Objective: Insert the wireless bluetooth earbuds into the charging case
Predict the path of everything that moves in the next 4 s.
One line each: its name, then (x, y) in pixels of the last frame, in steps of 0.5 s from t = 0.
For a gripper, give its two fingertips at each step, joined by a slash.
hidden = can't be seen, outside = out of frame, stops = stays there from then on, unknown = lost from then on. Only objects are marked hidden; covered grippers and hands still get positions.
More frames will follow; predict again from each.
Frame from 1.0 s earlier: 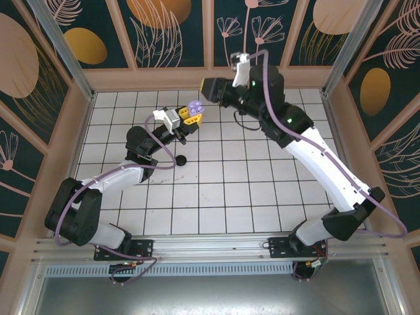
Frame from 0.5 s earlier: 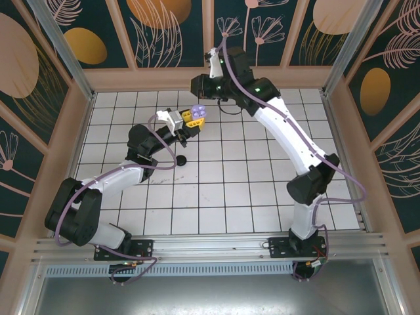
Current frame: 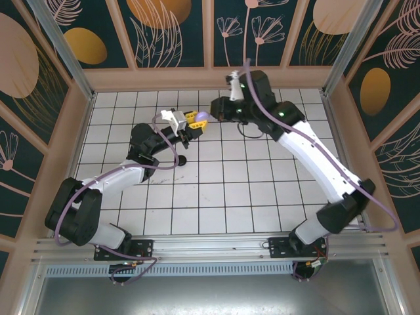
purple earbud charging case: (202, 117) (209, 132) hidden (214, 149) stops
robot's left gripper: (204, 116)/(206, 121) (210, 132)/(212, 133) (215, 147)/(218, 146) (208, 148)/(223, 142) (191, 119)/(212, 116) (133, 123)/(160, 125) (117, 147)/(141, 147) (114, 141)/(137, 140) (114, 142)/(138, 140)
robot's right gripper: (211, 108)/(214, 109) (245, 133)/(252, 136) (248, 133)/(256, 136) (254, 128)/(264, 132) (267, 119)/(287, 130) (293, 133)/(315, 143) (292, 141)/(314, 148) (284, 142)/(306, 146) (283, 142)/(305, 145)

